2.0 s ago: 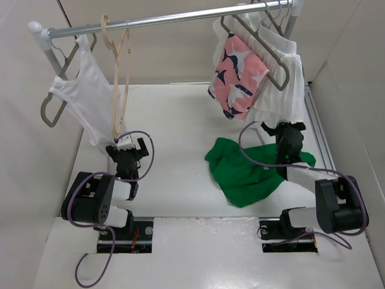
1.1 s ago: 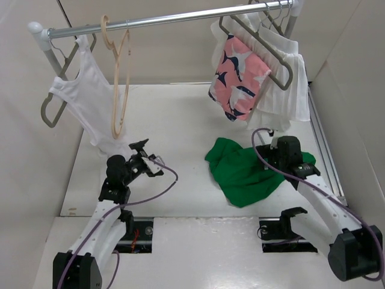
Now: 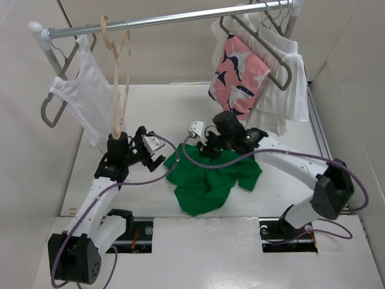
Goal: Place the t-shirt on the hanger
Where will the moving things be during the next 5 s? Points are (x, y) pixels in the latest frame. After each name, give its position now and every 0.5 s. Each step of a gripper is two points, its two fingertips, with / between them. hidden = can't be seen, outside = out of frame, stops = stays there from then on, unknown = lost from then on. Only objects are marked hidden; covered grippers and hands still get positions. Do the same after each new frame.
green t-shirt: (209, 175) (193, 169) stops
beige plastic hanger: (119, 78) (119, 78) (119, 78) (119, 78) (119, 78) (119, 77) (117, 77) (118, 76) (122, 67) (150, 86) (180, 135)
robot's left gripper: (153, 137)/(165, 157) (148, 133)/(161, 148) (149, 148)/(157, 164) (147, 152)/(157, 170) (146, 154)/(156, 172) (147, 156)/(157, 173) (148, 155)/(158, 173) (148, 156)/(158, 174) (147, 156)/(158, 173) (148, 152)/(158, 167) (138, 137)/(157, 153)
robot's right gripper: (200, 156)/(201, 152) (199, 169)/(203, 148) (204, 145)/(215, 121) (153, 89)/(167, 56) (117, 100)/(123, 82) (107, 103)/(114, 87) (97, 91)/(108, 84) (97, 89)/(106, 87) (104, 97)/(106, 97) (161, 115)/(162, 114) (200, 170)/(200, 167)

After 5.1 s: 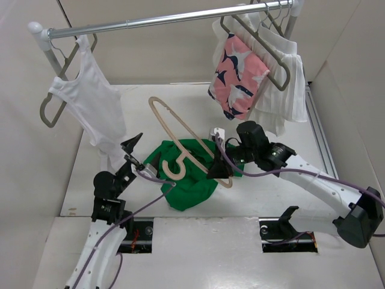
beige plastic hanger: (186, 146) (190, 156) (189, 154) (192, 158) (197, 160) (202, 156) (206, 150) (213, 147) (227, 142) (228, 146) (230, 152)
robot's left gripper: (142, 133)/(160, 150) (171, 128)/(170, 148) (169, 145)/(169, 147) (171, 146)/(171, 148) (174, 152)/(173, 154) (173, 150)/(173, 152) (174, 149)/(173, 151) (176, 134)/(175, 159) (170, 137)/(174, 159) (169, 157)/(169, 159) (171, 143)/(171, 144)
robot's right gripper: (206, 176)/(206, 173) (213, 180)/(213, 177) (213, 174)/(213, 171) (209, 169)/(210, 146) (198, 157)/(201, 134) (204, 151)/(208, 127) (195, 155)/(196, 146) (210, 144)/(210, 143) (231, 143)/(231, 142) (230, 145)/(230, 144) (234, 153)/(234, 152)

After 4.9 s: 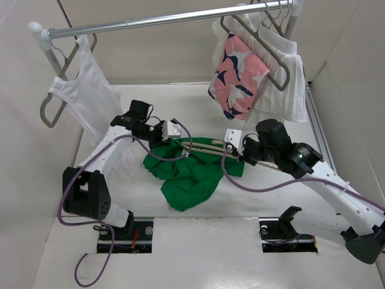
green t-shirt: (192, 168) (192, 167) (192, 166) (192, 166) (192, 166) (191, 165) (183, 166) (178, 166) stops
beige plastic hanger: (230, 153) (230, 150) (232, 149) (231, 146) (224, 142) (218, 141) (212, 143) (212, 149) (212, 149) (212, 146) (213, 145)
robot's left gripper: (170, 143)/(170, 144) (174, 140)/(174, 141) (174, 136)/(174, 137) (174, 139)/(174, 140) (174, 139)/(174, 140) (173, 136)/(173, 137) (179, 141)/(179, 142) (174, 137)/(174, 139) (188, 144)/(187, 146) (189, 139)/(187, 147) (187, 137)/(186, 147)
robot's right gripper: (232, 154)/(233, 153) (234, 151)/(234, 150) (233, 152)/(233, 151) (235, 146)/(235, 145) (227, 144)/(227, 143) (220, 143)/(220, 142) (210, 145)/(211, 144) (214, 153)/(215, 152) (214, 149)/(214, 148) stops

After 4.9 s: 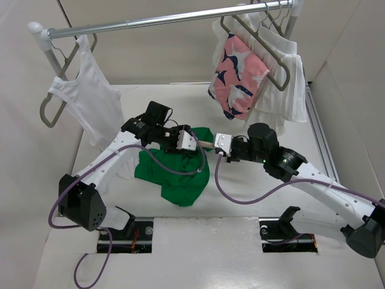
beige plastic hanger: (213, 145) (211, 142) (209, 133) (208, 126) (208, 127) (208, 128) (209, 130) (209, 135) (208, 135) (204, 132) (199, 126)
robot's left gripper: (188, 139)/(186, 149) (183, 139)/(183, 141) (182, 144)/(182, 146) (177, 142)/(178, 144) (178, 144)/(179, 146) (178, 145)/(179, 147) (178, 144)/(178, 146) (177, 145)/(177, 147) (177, 151)/(178, 153) (178, 148)/(179, 152) (178, 144)/(179, 149)
robot's right gripper: (214, 147)/(214, 146) (211, 146)/(212, 138) (220, 135)/(235, 113) (214, 167)/(214, 167) (194, 163)/(201, 157) (207, 145)/(218, 132) (210, 135)/(222, 130) (210, 131)/(222, 130) (212, 130)/(214, 130) (205, 127)/(206, 128) (197, 122)/(198, 123)

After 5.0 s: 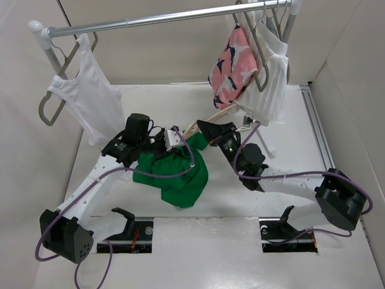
beige plastic hanger: (199, 126) (200, 126) (201, 125) (203, 130) (206, 132) (207, 138) (207, 141) (205, 138) (203, 133) (206, 134) (204, 146)
robot's left gripper: (178, 145)/(179, 150) (181, 143)/(182, 146) (184, 142)/(185, 144) (182, 146)/(183, 148) (181, 143)/(182, 145) (182, 148)/(183, 150) (180, 150)/(181, 152) (180, 149)/(180, 152) (182, 146)/(182, 148) (183, 147)/(184, 150) (176, 156)/(176, 158)
robot's right gripper: (197, 122)/(198, 123) (199, 120)/(200, 121) (199, 118)/(200, 119) (193, 129)/(206, 124) (202, 174)/(210, 160) (198, 171)/(206, 162) (196, 172)/(204, 161) (195, 149)/(204, 137) (194, 157)/(202, 146) (197, 152)/(199, 149) (225, 148)/(225, 148)

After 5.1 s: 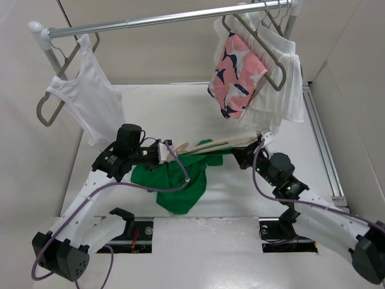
green t-shirt: (178, 175) (181, 175) (183, 176) (186, 176) (185, 177) (181, 178) (185, 178) (187, 181) (190, 178) (194, 168) (187, 151)
beige plastic hanger: (204, 148) (197, 161) (194, 165) (194, 163) (190, 166) (189, 162) (196, 163) (198, 166) (201, 158) (203, 142) (193, 110)
robot's left gripper: (174, 157)/(174, 159) (170, 162)/(170, 165) (171, 163)/(171, 165) (171, 160)/(171, 162) (165, 163)/(164, 165) (163, 164)/(163, 166) (169, 168)/(168, 170) (170, 169)/(170, 171) (164, 160)/(164, 162) (154, 122)/(162, 147) (145, 114)/(162, 138)
robot's right gripper: (232, 148)/(232, 148) (241, 160)/(241, 160) (249, 158)/(249, 158) (253, 152)/(253, 152) (252, 148)/(252, 148) (223, 153)/(223, 153) (209, 151)/(213, 133) (201, 173)/(199, 163) (207, 159)/(207, 158) (214, 152)/(215, 150) (198, 111)/(198, 110)

